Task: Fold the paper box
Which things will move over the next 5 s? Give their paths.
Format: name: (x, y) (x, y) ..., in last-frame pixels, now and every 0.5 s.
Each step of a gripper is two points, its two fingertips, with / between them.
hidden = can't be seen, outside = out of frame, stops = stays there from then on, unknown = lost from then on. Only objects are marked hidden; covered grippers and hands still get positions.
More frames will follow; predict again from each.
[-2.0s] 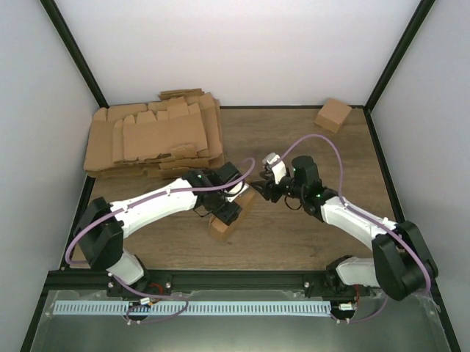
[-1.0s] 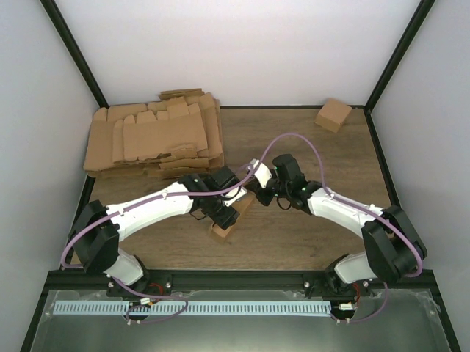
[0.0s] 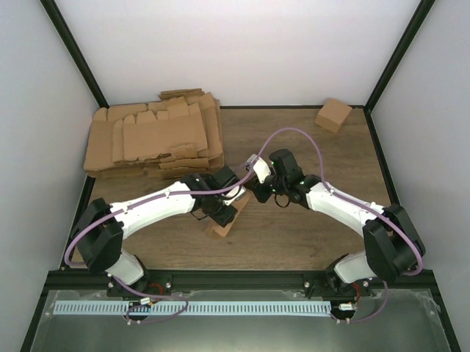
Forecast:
long brown cardboard box: (228, 210) (227, 210) (224, 211) (221, 207) (220, 203) (219, 204) (219, 205) (225, 205) (227, 207) stops
robot's left gripper: (221, 211)/(231, 220) (220, 210)/(230, 218) (213, 202)/(234, 216) (195, 196)/(221, 197) (182, 208)/(205, 205) (182, 203)/(200, 202) (185, 199)/(203, 197) (190, 208)/(204, 207) (189, 205)/(200, 204) stops
robot's right gripper: (245, 185)/(245, 185) (241, 182)/(241, 182) (238, 183)/(238, 182) (236, 183)/(236, 183) (242, 182)/(242, 182) (244, 185)/(244, 185) (244, 183)/(244, 183) (250, 189)/(250, 189) (250, 189)/(250, 189) (250, 196)/(254, 194) (246, 200)/(254, 197)

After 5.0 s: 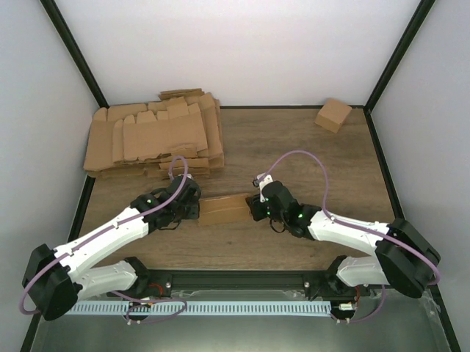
robot's right gripper: (246, 200)/(254, 197) (244, 200)/(251, 197) (242, 200)/(248, 196) (241, 200)/(248, 196) (241, 200)/(247, 196) (240, 200)/(247, 196) (240, 200)/(246, 196) (236, 201)/(246, 195) stops

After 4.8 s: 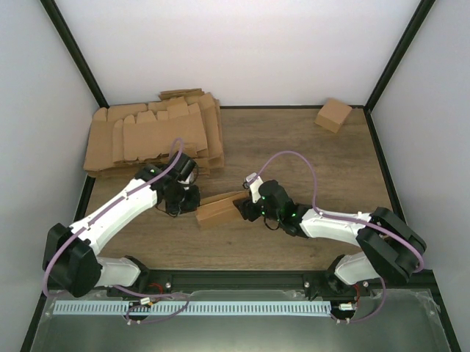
long brown cardboard box: (222, 210) (223, 210) (223, 210) (224, 210) (228, 208) (231, 208) stops
robot's left gripper: (195, 208)/(196, 208) (195, 210)/(196, 210) (195, 212)/(196, 212) (196, 214)/(197, 214) (200, 213)/(201, 213) (195, 218)/(211, 216) (196, 209)/(207, 203) (204, 209)/(208, 206) (206, 215)/(209, 213) (207, 218)/(210, 216) (203, 209)/(211, 205)
robot's right gripper: (233, 203)/(246, 194) (233, 203)/(246, 194) (233, 202)/(245, 194) (233, 203)/(246, 194) (240, 198)/(255, 188) (243, 183)/(253, 179) (247, 183)/(254, 181) (251, 188)/(256, 187) (254, 195)/(258, 194) (253, 196)/(259, 195) (251, 182)/(261, 179)

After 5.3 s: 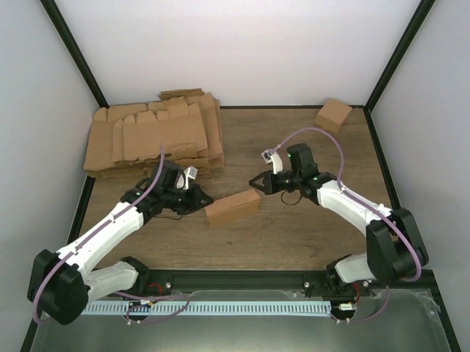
robot's left gripper: (212, 201)/(213, 201) (214, 213)/(214, 212) (215, 206)/(215, 206) (215, 213)/(215, 213) (214, 210)/(214, 210) (214, 215)/(214, 215) (206, 204)/(211, 202) (189, 200)/(204, 199) (199, 192)/(221, 201) (216, 200)/(235, 218) (221, 202)/(230, 212)
robot's right gripper: (250, 182)/(251, 182) (247, 197)/(247, 197) (247, 192)/(247, 192) (245, 196)/(246, 196) (245, 193)/(245, 193) (243, 195)/(243, 195) (249, 190)/(249, 190) (261, 186)/(267, 184) (265, 185)/(280, 180) (273, 182)/(289, 177) (273, 182)/(289, 177)

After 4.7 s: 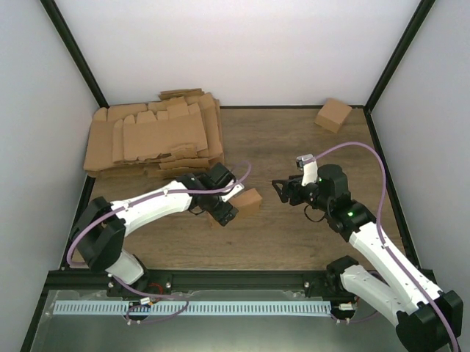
long brown cardboard box: (235, 208) (242, 198) (274, 184) (276, 185) (280, 184) (309, 176) (319, 173) (320, 172) (321, 172) (324, 166) (338, 153)
robot's left gripper: (218, 201)/(233, 217) (226, 195)/(235, 206) (258, 190)/(278, 209) (240, 176)/(263, 184) (181, 170)/(204, 167) (179, 177)/(202, 174) (183, 177)/(205, 175) (185, 177)/(206, 175) (187, 180)/(208, 178) stops
robot's right gripper: (273, 182)/(289, 177) (280, 179)/(297, 176) (306, 167)/(331, 170) (291, 173)/(311, 174) (251, 188)/(251, 188) (268, 187)/(268, 187) (289, 179)/(307, 184) (290, 183)/(311, 198) (286, 195)/(307, 213) (302, 181)/(318, 197) (325, 164)/(337, 178)

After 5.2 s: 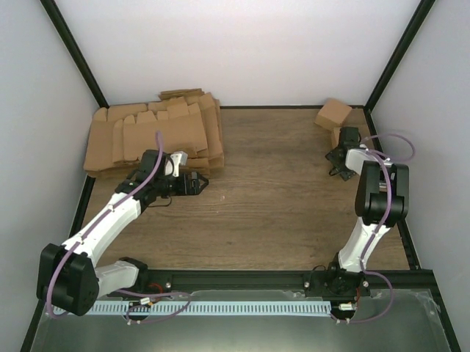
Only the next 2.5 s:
robot's left gripper: (187, 183)/(208, 182) (172, 168)/(196, 167) (140, 178)/(168, 177) (131, 171)/(159, 169) (132, 164)/(159, 163) (131, 162)/(157, 160)
robot's right gripper: (334, 158)/(346, 172) (321, 149)/(343, 163) (294, 168)/(322, 164) (293, 168)/(318, 159) (300, 168)/(325, 161) (301, 167)/(326, 160)

